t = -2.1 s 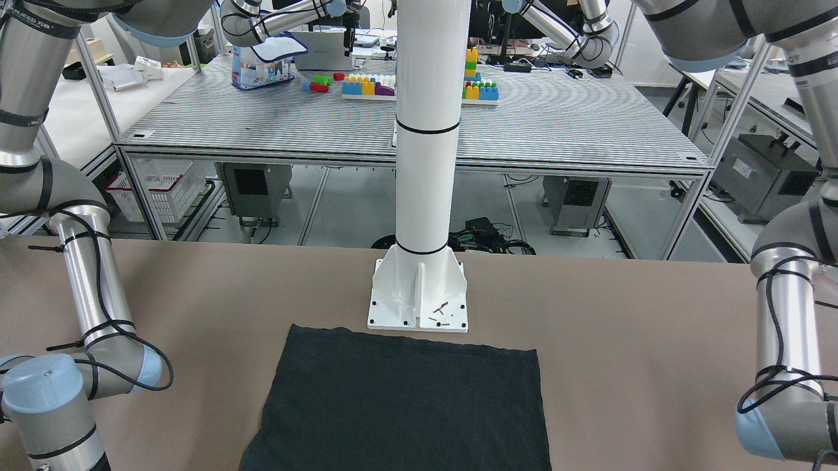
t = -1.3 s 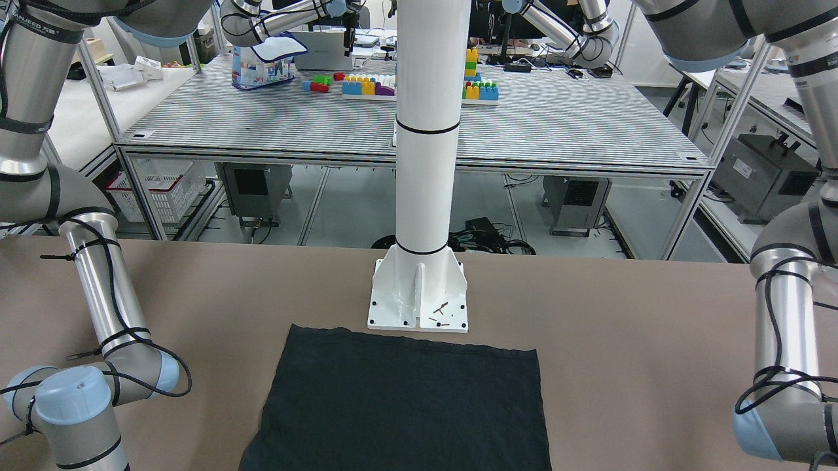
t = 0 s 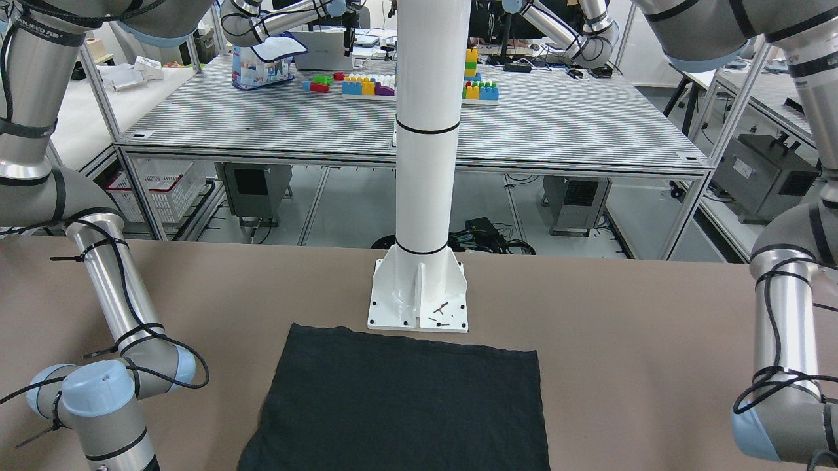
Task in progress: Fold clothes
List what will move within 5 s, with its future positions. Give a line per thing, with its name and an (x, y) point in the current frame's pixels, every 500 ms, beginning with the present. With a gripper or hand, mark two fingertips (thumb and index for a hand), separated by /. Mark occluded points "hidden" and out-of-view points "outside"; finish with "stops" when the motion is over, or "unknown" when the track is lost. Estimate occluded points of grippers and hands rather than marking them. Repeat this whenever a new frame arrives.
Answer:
hand on the left: outside outside outside outside outside outside (608, 69)/(598, 71) (585, 73)/(576, 75) (546, 79)/(538, 83) (519, 83)/(510, 85) (496, 86)/(486, 85)
hand on the right: outside outside outside outside outside (642, 80)/(642, 87) (614, 91)/(609, 98) (595, 102)/(590, 110) (584, 114)/(579, 123) stops

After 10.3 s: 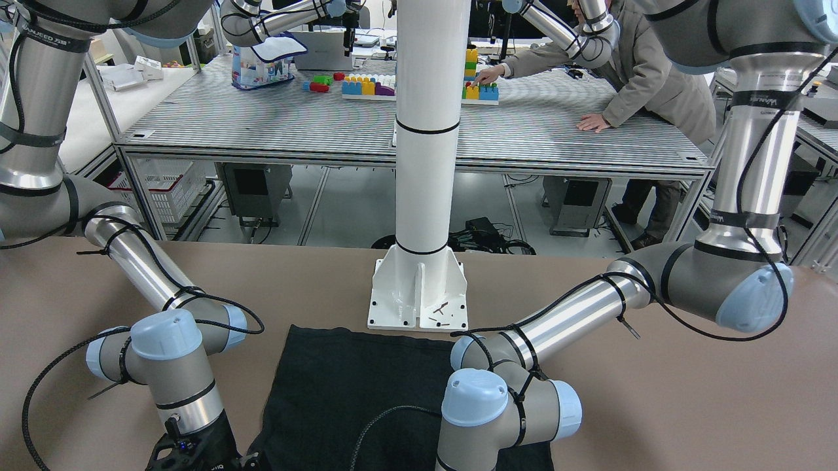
left gripper: outside outside (191, 438)/(241, 424) (215, 404)/(258, 390) (238, 370)/(275, 355) (257, 343)/(290, 330) (266, 340)/(298, 329) (274, 337)/(306, 329) (283, 335)/(310, 329) (294, 334)/(310, 330) (304, 333)/(310, 331)
right gripper: outside outside (491, 449)/(539, 465) (499, 429)/(544, 445) (506, 409)/(550, 426) (512, 394)/(554, 413) (514, 397)/(556, 415) (515, 400)/(558, 417) (514, 400)/(557, 417) (510, 396)/(553, 414) (506, 392)/(548, 410)
hand on the left: (486, 82)/(475, 84) (478, 83)/(468, 84) (487, 84)/(478, 84) (528, 83)/(520, 84) (569, 83)/(562, 85) (602, 81)/(596, 84) (613, 77)/(608, 78) (624, 72)/(619, 72) (631, 69)/(626, 68) outside outside

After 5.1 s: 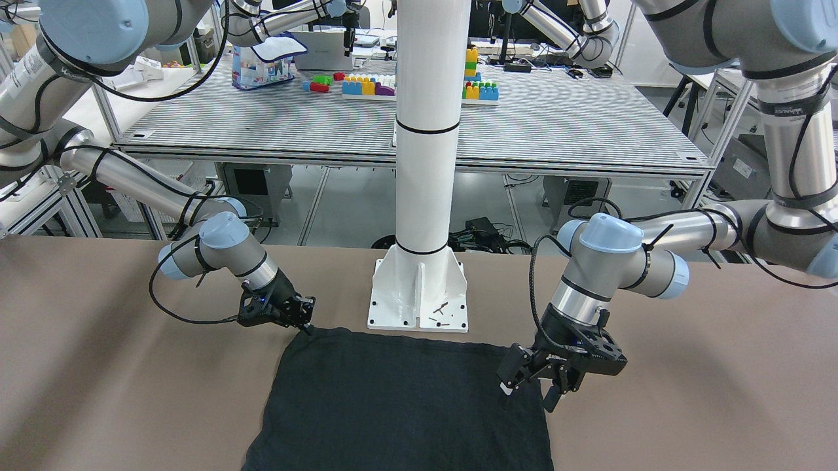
right gripper: (505, 391)/(547, 409) (500, 388)/(543, 405) (496, 377)/(539, 392) (494, 362)/(535, 373) (492, 347)/(532, 354) (500, 348)/(538, 355) (508, 349)/(545, 357) (510, 349)/(546, 357) (519, 350)/(537, 354) (524, 347)/(528, 348) (521, 327)/(525, 329)

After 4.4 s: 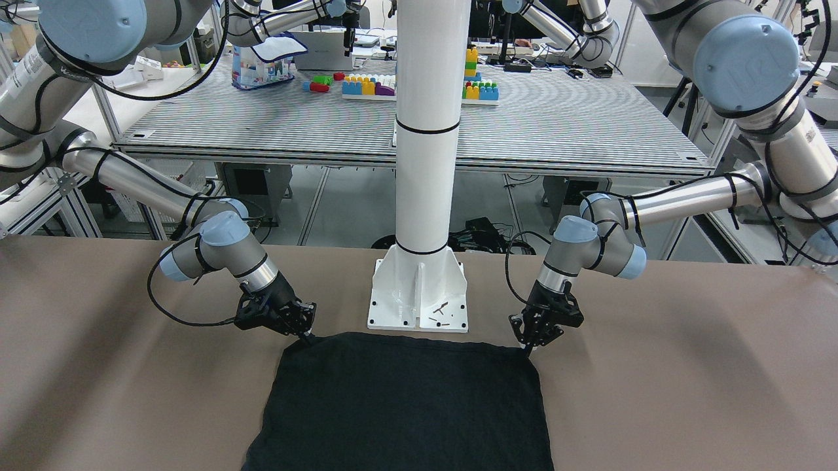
black T-shirt: (403, 407) (405, 403) (407, 399) (409, 394) (409, 389) (409, 384) (408, 389) (407, 412) (408, 433) (411, 439) (413, 443)
left gripper: (306, 340)/(310, 339) (311, 324)/(314, 322) (316, 307)/(319, 305) (318, 293)/(321, 290) (309, 293)/(312, 289) (301, 292)/(303, 288) (288, 307)/(291, 303) (270, 349)/(274, 345) (252, 387)/(257, 383) (241, 409)/(246, 404) (230, 429)/(236, 425)
right gripper: (525, 351)/(529, 352) (522, 331)/(526, 333) (519, 312)/(523, 314) (517, 296)/(521, 299) (527, 299)/(531, 303) (537, 303)/(541, 306) (547, 314)/(551, 318) (564, 354)/(569, 358) (585, 407)/(590, 411) (586, 437)/(591, 441) (585, 458)/(591, 462)

